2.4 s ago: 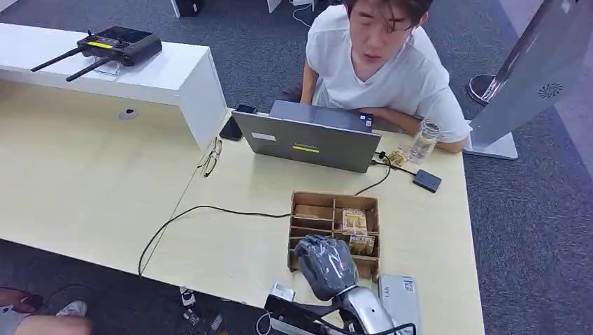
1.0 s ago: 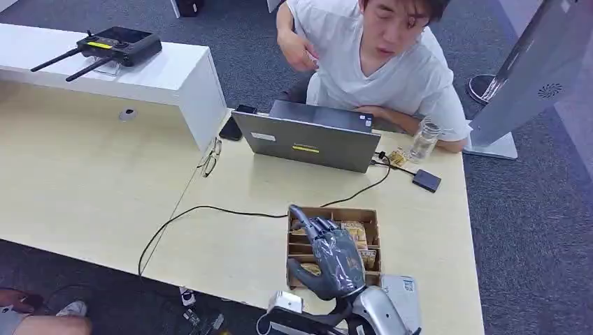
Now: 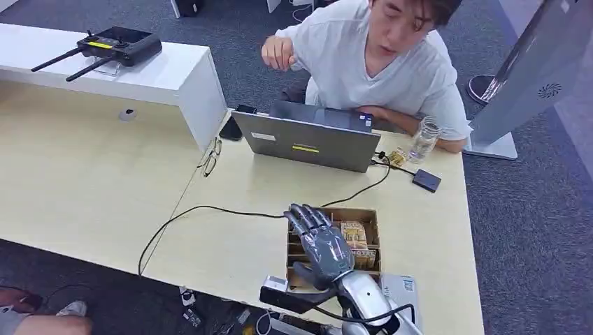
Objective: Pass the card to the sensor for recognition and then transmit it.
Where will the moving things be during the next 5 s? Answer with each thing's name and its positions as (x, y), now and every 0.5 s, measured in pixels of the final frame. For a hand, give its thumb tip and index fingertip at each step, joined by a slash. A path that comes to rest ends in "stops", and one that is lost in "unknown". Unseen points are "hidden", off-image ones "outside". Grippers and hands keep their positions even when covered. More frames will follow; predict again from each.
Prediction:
cardboard divider box: (333, 250) (333, 258) (333, 264) (332, 265) (331, 264) stops
yellow hotel card: (312, 268) (312, 278) (312, 286) (312, 285) (311, 283) (307, 276) stops
yellow hotel card: (304, 229) hidden hidden (311, 254) (313, 256) (310, 251) stops
yellow hotel card: (353, 235) (353, 242) (352, 247) (351, 248) hidden hidden hidden hidden (345, 244) stops
robot hand: (296, 265)/(286, 213) (295, 257)/(287, 227) (292, 250)/(286, 236) (290, 248)/(284, 224) (304, 270)/(301, 214) (311, 277)/(307, 222) (313, 279)/(308, 223) (314, 282)/(307, 227) (313, 282)/(305, 228) (311, 278)/(302, 229) (309, 276)/(300, 236)
human hand on the left: (295, 58)/(286, 69) (290, 69)/(282, 78) (287, 77)/(280, 84) (290, 100)/(283, 110) (283, 211)/(279, 232) (281, 219)/(282, 233) (296, 155)/(293, 172) (309, 108)/(310, 118) (315, 90)/(323, 93) (314, 96)/(322, 99) (314, 98)/(317, 104)

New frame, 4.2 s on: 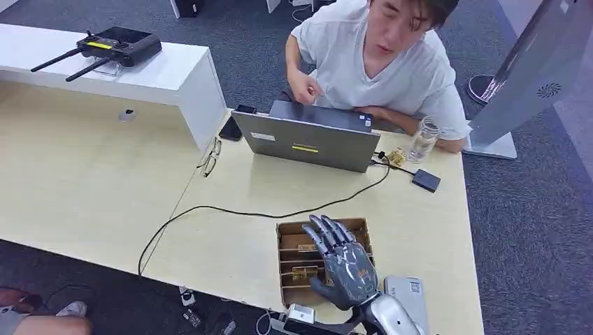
cardboard divider box: (327, 263) (327, 263) (327, 263) (327, 263) (327, 263) (327, 263) (327, 263) (327, 263) (327, 263) (329, 250) (329, 247)
yellow hotel card: (306, 274) (306, 274) (306, 274) (306, 274) (306, 274) (307, 276) (307, 277) (307, 277) (308, 277) (303, 268) (321, 225)
yellow hotel card: (309, 250) (309, 250) (309, 249) (307, 245) (306, 246) (306, 251) (307, 252) (307, 252) (304, 252) (306, 235) (301, 228)
robot hand: (312, 279)/(303, 225) (310, 277)/(301, 232) (309, 274)/(301, 240) (309, 268)/(306, 253) (308, 270)/(304, 252) (308, 283)/(297, 237) (309, 287)/(295, 250) (309, 282)/(298, 260) (312, 279)/(304, 266) (313, 272)/(305, 262) (338, 221)/(328, 207)
human hand on the left: (314, 94)/(324, 96) (314, 96)/(320, 101) (318, 100)/(317, 107) (332, 105)/(323, 114) (333, 104)/(325, 113) (335, 104)/(327, 116) (331, 102)/(321, 115) (330, 103)/(319, 115) (332, 104)/(321, 116) (330, 101)/(321, 113) (322, 87)/(312, 93)

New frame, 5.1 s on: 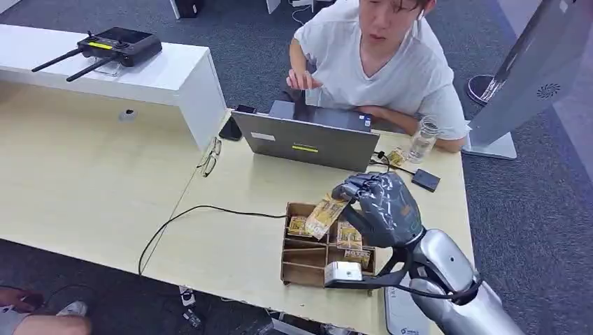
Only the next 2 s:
yellow hotel card: (325, 215) (330, 195) (335, 167) (340, 128) (345, 88)
robot hand: (344, 208)/(334, 194) (350, 191)/(340, 176) (350, 178)/(346, 152) (341, 170)/(350, 121) (333, 162)/(355, 90)
human hand on the left: (321, 84)/(309, 89) (316, 123)/(319, 136) (317, 136)/(326, 152) (327, 110)/(329, 119) (337, 83)/(333, 87)

